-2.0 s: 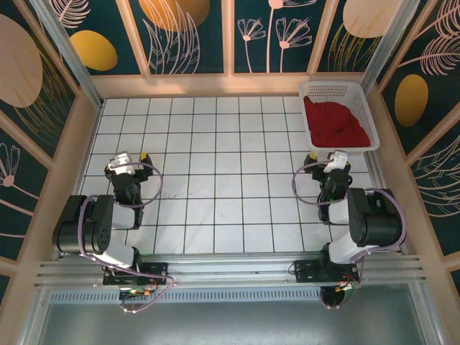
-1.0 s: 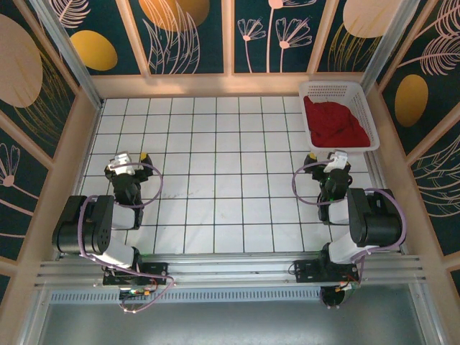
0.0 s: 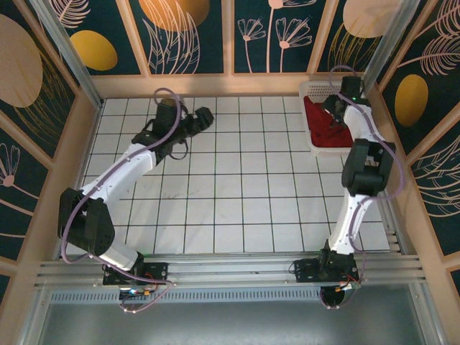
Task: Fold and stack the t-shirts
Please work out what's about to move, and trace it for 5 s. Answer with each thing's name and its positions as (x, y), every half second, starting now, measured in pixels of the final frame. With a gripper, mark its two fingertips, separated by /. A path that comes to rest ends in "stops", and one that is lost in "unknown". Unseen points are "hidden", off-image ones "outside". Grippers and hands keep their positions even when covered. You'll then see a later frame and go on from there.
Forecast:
red t-shirt: (334, 125) (334, 125) (344, 72) (252, 131) (216, 161) (213, 164) (211, 162) (215, 157) (205, 129) (209, 134) (213, 155)
robot's left gripper: (189, 126)/(207, 115) (201, 127)/(215, 120) (184, 117)/(201, 109) (141, 115)/(162, 101) (149, 160)/(165, 150) (159, 178)/(172, 168) (160, 173)/(167, 164) (177, 155)/(177, 155) (153, 111)/(153, 110) (140, 103)/(141, 102) (166, 105)/(173, 96)
robot's right gripper: (328, 107)/(343, 118) (330, 119)/(331, 119) (361, 26)/(361, 27) (233, 73)/(244, 74) (241, 168)/(254, 169) (233, 207)/(247, 204) (251, 200)/(251, 200) (260, 172)/(260, 172) (285, 104)/(285, 104) (305, 99)/(305, 99) (295, 107)/(300, 111)

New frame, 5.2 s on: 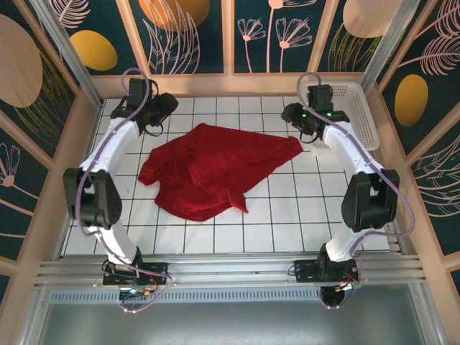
red t-shirt: (214, 167) (214, 167) (214, 167) (214, 167) (208, 170) (202, 173) (207, 169) (214, 165) stops
robot's left gripper: (164, 113)/(174, 104) (159, 181)/(168, 173) (150, 206)/(160, 197) (157, 206)/(157, 206) (132, 210)/(132, 210) (137, 209)/(138, 209) (146, 195)/(146, 195) (131, 201)/(138, 188) (123, 189)/(126, 176) (146, 202)/(152, 190) (171, 208)/(176, 199)
robot's right gripper: (286, 115)/(297, 122) (255, 171)/(265, 172) (268, 167)/(278, 169) (265, 172)/(275, 174) (252, 173)/(263, 174) (197, 184)/(211, 175) (232, 159)/(233, 159) (246, 161)/(249, 161) (270, 149)/(271, 149) (289, 156)/(292, 157) (289, 160)/(292, 161)

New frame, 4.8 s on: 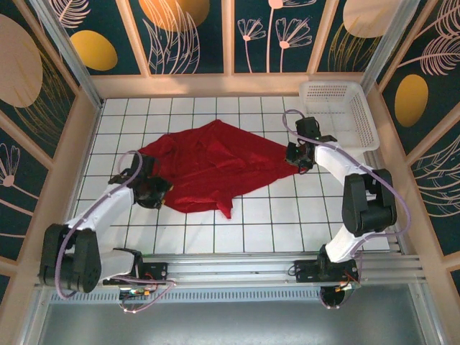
red t-shirt: (214, 166) (214, 166) (208, 168) (203, 170) (203, 170) (203, 170) (203, 170) (203, 170) (203, 170) (204, 169) (208, 172)
robot's left gripper: (163, 200)/(169, 189) (180, 213)/(185, 203) (176, 206)/(176, 206) (146, 195)/(146, 194) (146, 195)/(146, 195) (148, 196)/(148, 196) (148, 196)/(148, 196) (148, 196)/(148, 196) (149, 197)/(149, 197) (147, 187)/(147, 187) (146, 186)/(146, 186)
robot's right gripper: (290, 159)/(293, 160) (285, 160)/(288, 162) (287, 160)/(291, 161) (281, 173)/(287, 174) (278, 198)/(287, 196) (281, 192)/(290, 190) (285, 192)/(291, 191) (281, 194)/(290, 193) (287, 195)/(289, 195) (296, 176)/(296, 176) (319, 189)/(326, 196)

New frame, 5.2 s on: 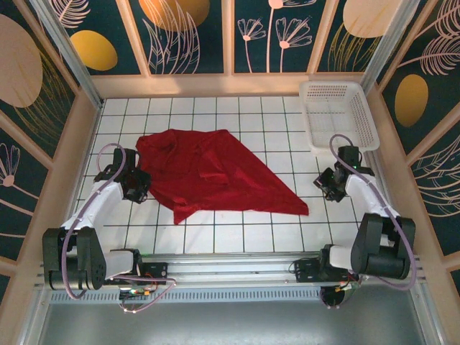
red t-shirt: (210, 175) (210, 175) (207, 151) (204, 119) (201, 88) (206, 100) (211, 112) (203, 74) (199, 98) (202, 132) (201, 135)
robot's left gripper: (147, 187)/(147, 187) (146, 187)/(146, 187) (146, 187)/(147, 187) (146, 166)/(146, 166) (116, 59)/(116, 59) (92, 48)/(91, 47) (118, 39)/(118, 39) (92, 9)/(92, 8) (116, 130)/(118, 121) (132, 181)/(135, 171) (154, 163)/(156, 158)
robot's right gripper: (318, 185)/(325, 192) (302, 212)/(309, 218) (302, 210)/(308, 214) (297, 170)/(297, 170) (323, 74)/(323, 74) (345, 64)/(345, 64) (314, 48)/(314, 48) (327, 9)/(327, 9) (309, 120)/(313, 125) (289, 167)/(297, 174) (279, 145)/(283, 148)

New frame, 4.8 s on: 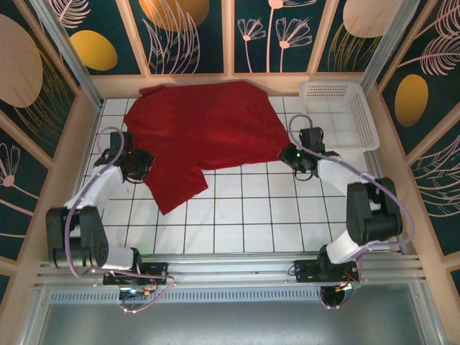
red t-shirt: (201, 134) (201, 136) (211, 152) (213, 156) (215, 160) (215, 160) (216, 159) (216, 157) (220, 150) (220, 144) (218, 138)
robot's left gripper: (149, 167)/(151, 160) (155, 169)/(157, 163) (151, 198)/(154, 192) (144, 205)/(149, 196) (151, 225)/(157, 216) (154, 240)/(159, 231) (161, 227)/(162, 227) (160, 215)/(160, 215) (162, 176)/(162, 176) (159, 142)/(159, 142) (150, 134)/(151, 134)
robot's right gripper: (282, 156)/(286, 159) (280, 149)/(284, 151) (292, 180)/(296, 183) (293, 189)/(300, 195) (286, 179)/(295, 184) (285, 182)/(294, 188) (306, 195)/(314, 202) (307, 202)/(310, 205) (305, 181)/(305, 181) (303, 162)/(303, 162) (303, 153)/(303, 153)

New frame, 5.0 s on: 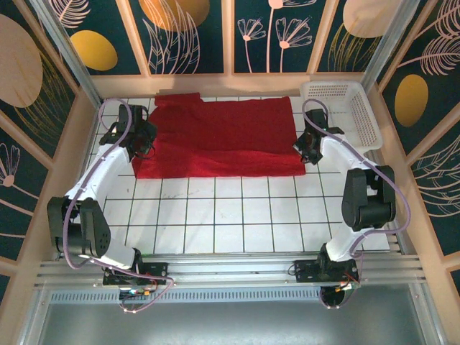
red t-shirt: (218, 138) (218, 138) (218, 137) (218, 137) (217, 139) (216, 152) (215, 165) stops
robot's left gripper: (150, 134)/(150, 134) (146, 136)/(146, 136) (147, 133)/(147, 133) (143, 150)/(150, 142) (154, 167)/(155, 167) (147, 196)/(147, 196) (156, 165)/(161, 160) (167, 176)/(171, 170) (170, 174)/(176, 170) (174, 174)/(177, 173) (173, 173)/(173, 173)
robot's right gripper: (303, 153)/(303, 153) (301, 151)/(301, 151) (299, 146)/(299, 146) (293, 141)/(304, 148) (288, 164)/(291, 166) (288, 185)/(293, 188) (264, 172)/(273, 175) (244, 169)/(253, 172) stops

